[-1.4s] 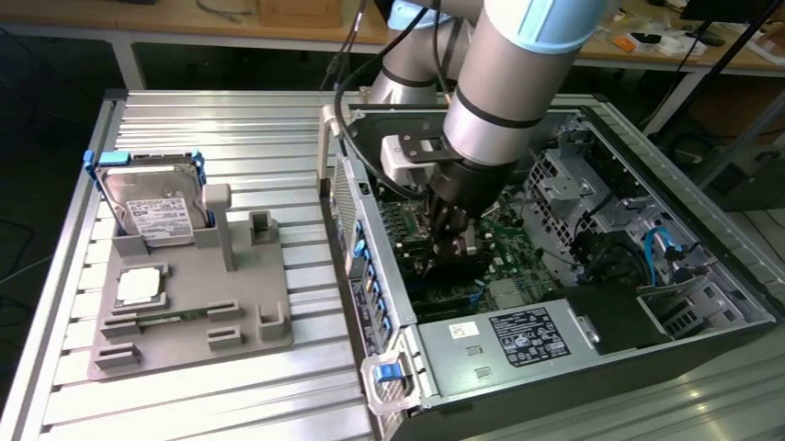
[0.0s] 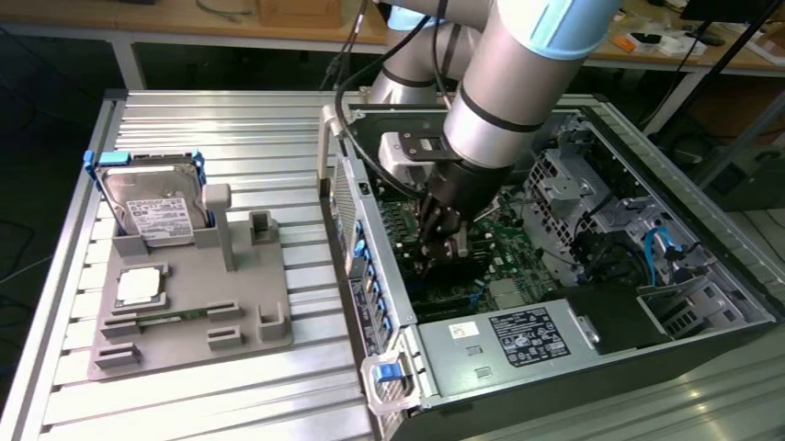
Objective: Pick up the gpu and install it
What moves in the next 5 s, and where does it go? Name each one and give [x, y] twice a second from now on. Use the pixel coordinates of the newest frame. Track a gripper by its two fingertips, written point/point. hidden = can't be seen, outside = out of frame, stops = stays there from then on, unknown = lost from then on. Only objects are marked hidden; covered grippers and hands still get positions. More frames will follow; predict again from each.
gripper: [421, 256]/[421, 256] [415, 256]/[415, 256] [408, 256]/[408, 256] [400, 254]/[400, 255] [392, 252]/[393, 253] [388, 249]/[388, 249] [386, 247]/[386, 247] stops

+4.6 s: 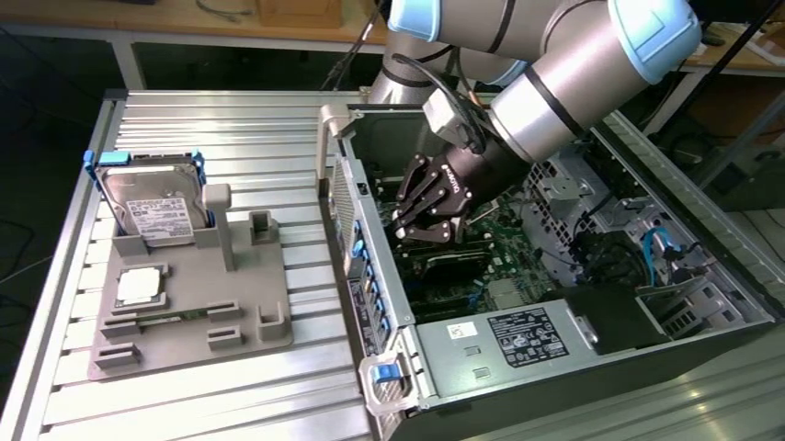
gripper: [384, 241]/[384, 241] [384, 241]/[384, 242] [384, 244]/[384, 244] [384, 244]/[384, 245] [389, 239]/[389, 239] [390, 239]/[390, 239] [391, 242]/[391, 242] [392, 246]/[393, 246] [393, 250]/[393, 250] [392, 255]/[392, 255] [392, 260]/[392, 260]

